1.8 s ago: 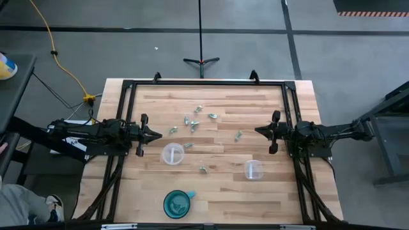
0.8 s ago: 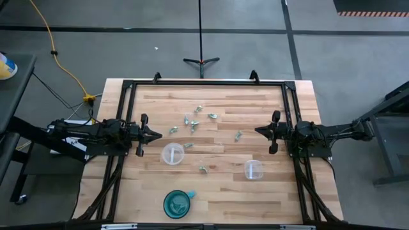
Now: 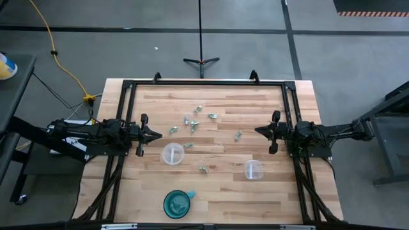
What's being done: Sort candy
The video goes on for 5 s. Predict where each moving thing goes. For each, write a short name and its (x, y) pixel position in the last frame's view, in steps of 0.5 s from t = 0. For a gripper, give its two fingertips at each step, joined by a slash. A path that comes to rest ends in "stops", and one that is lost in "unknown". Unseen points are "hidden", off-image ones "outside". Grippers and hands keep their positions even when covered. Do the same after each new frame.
robot's right gripper: (255, 129)/(255, 129) (255, 129)/(255, 129) (255, 129)/(255, 129) (256, 124)/(256, 122) (242, 131)/(244, 121) (235, 140)/(234, 132) (237, 140)/(236, 133) (239, 139)/(238, 138) (237, 146)/(237, 146) (250, 164)/(250, 164) (253, 168)/(252, 165)

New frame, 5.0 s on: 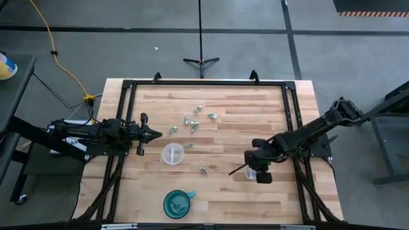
green wrapped candy: (203, 169) (203, 169) (203, 169) (203, 169) hidden hidden hidden hidden hidden (254, 167) (254, 167)
robot's right gripper: (253, 168)/(252, 165) (210, 161)/(210, 152) (203, 177)/(201, 167) (205, 174)/(204, 170) (221, 153)/(221, 153) (250, 162)/(250, 161) (255, 166)/(255, 164) (220, 153)/(219, 145) (210, 115)/(212, 108) (210, 118)/(211, 109) (211, 117)/(211, 113)

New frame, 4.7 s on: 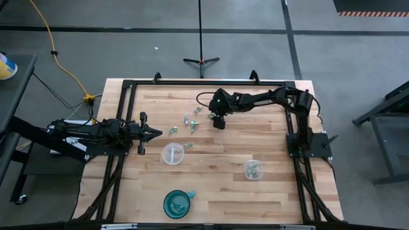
green wrapped candy: (212, 116) (212, 116) (214, 125) (214, 125) (214, 125) (215, 124) (217, 124) hidden hidden hidden (252, 170)
robot's right gripper: (210, 119)/(211, 110) (212, 116)/(212, 115) (219, 127)/(219, 127) (211, 131)/(211, 128) (214, 128)/(213, 118) (215, 126)/(214, 124) (220, 128)/(220, 128) (246, 153)/(246, 153) (252, 168)/(252, 167) (243, 165)/(243, 158) (218, 132)/(218, 129)

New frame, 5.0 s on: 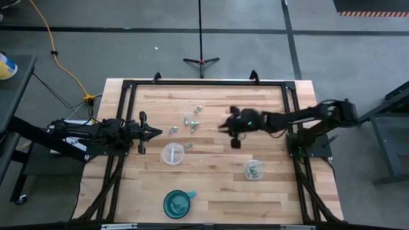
green wrapped candy: (173, 130) (173, 130) (173, 130) (173, 130) hidden hidden hidden hidden (172, 152) stops
robot's left gripper: (162, 130)/(162, 132) (162, 130)/(162, 132) (161, 121)/(162, 129) (170, 116)/(175, 124) (170, 121)/(176, 127) (172, 126)/(177, 132) (174, 133)/(175, 133) (177, 140)/(177, 141) (182, 138)/(183, 144) (190, 136)/(193, 146) (189, 137)/(190, 145)
robot's right gripper: (218, 132)/(218, 129) (245, 125)/(245, 123) (252, 125)/(252, 124) stops

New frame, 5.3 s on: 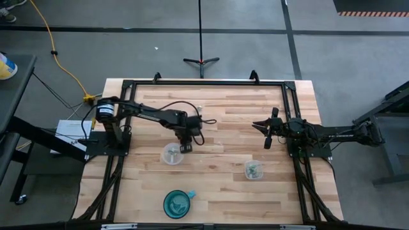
round clear plastic cup: (173, 154) (173, 154) (172, 154) (170, 147) stops
robot's left gripper: (190, 142)/(190, 143) (186, 139)/(186, 140) (172, 151)/(173, 154) (174, 132)/(176, 142) (184, 114)/(188, 121) (184, 115)/(189, 122) (184, 117)/(185, 119) (175, 129)/(175, 130) (170, 137)/(172, 143) (191, 124)/(197, 132) (190, 126)/(196, 132)

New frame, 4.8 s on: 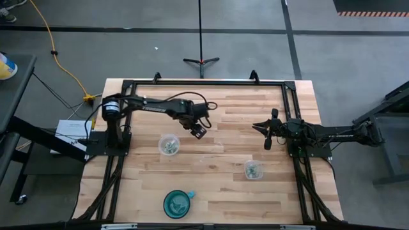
robot's left gripper: (191, 125)/(197, 131) (191, 127)/(196, 132) (186, 127)/(187, 128) (168, 134)/(169, 136) (167, 138)/(169, 144) (199, 118)/(201, 127) (194, 118)/(196, 127) (194, 124)/(194, 125) (177, 133)/(177, 134) (164, 142)/(165, 143) (173, 129)/(175, 138)

